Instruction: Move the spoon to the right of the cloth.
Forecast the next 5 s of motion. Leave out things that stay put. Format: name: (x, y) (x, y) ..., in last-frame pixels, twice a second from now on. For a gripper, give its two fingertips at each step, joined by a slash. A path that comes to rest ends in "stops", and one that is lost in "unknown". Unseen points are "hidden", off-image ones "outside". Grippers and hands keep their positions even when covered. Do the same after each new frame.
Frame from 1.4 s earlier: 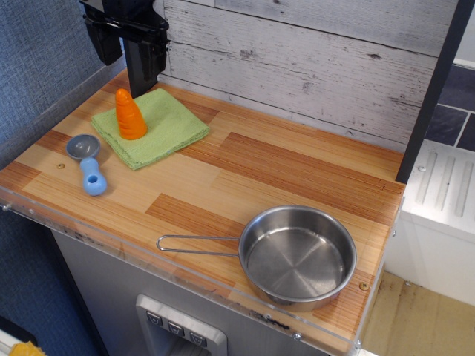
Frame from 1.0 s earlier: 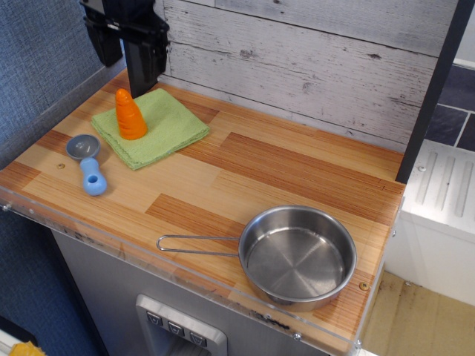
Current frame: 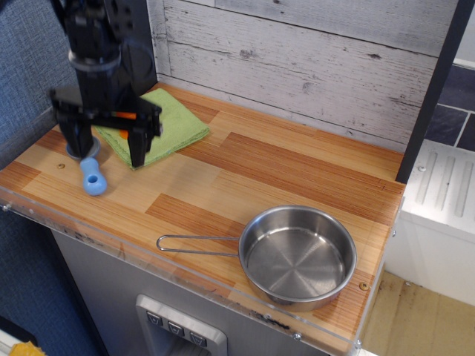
gray spoon with blue handle: (87, 163) (91, 162) (96, 159) (96, 162) (90, 169) (140, 144) (208, 117) (232, 131) (239, 133) stops
black robot gripper: (82, 156)/(137, 166) (81, 175)/(129, 180) (84, 186)/(121, 187) (83, 190)/(115, 190) (77, 200)/(111, 197) (127, 173)/(161, 171) (192, 142)/(223, 145) (216, 155)/(246, 158) (222, 156)/(261, 161) (216, 151)/(263, 157) (200, 127)/(251, 135)

